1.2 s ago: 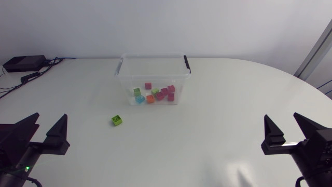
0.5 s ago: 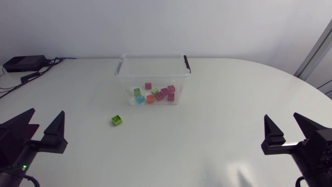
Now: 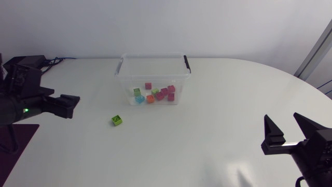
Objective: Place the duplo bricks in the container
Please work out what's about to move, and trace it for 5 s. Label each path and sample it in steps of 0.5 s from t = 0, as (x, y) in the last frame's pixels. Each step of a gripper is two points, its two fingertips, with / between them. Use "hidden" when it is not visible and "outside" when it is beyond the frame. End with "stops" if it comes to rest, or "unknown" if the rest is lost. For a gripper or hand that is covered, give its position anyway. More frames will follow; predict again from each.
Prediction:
lime green duplo brick: (117, 121) (117, 121) (117, 121) (114, 117) (107, 107) (108, 101) (120, 101) (131, 100) (134, 100) stops
left gripper: (54, 91)/(79, 98) (86, 108)/(103, 120) (106, 114)/(118, 125) (110, 113)/(120, 122) (104, 103)/(112, 112) (100, 87)/(107, 95) (97, 60)/(106, 70) (95, 34)/(106, 44) outside outside outside
right gripper: (266, 115)/(295, 113) (266, 115)/(295, 113) (266, 115)/(295, 113) (266, 115)/(295, 113) (266, 115)/(295, 113) (266, 115)/(295, 113) (266, 115)/(295, 113) (266, 115)/(295, 113) (280, 115)/(310, 117) (298, 116)/(330, 122) (289, 115)/(321, 119)

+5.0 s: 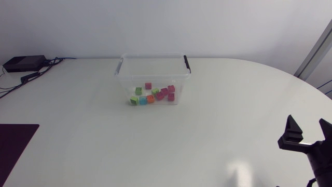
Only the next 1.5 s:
left gripper: outside outside (4, 101)/(40, 103) (37, 112)/(65, 113)
right gripper: (289, 115)/(321, 119) (276, 114)/(306, 115) (270, 114)/(299, 114) (264, 114)/(292, 114)

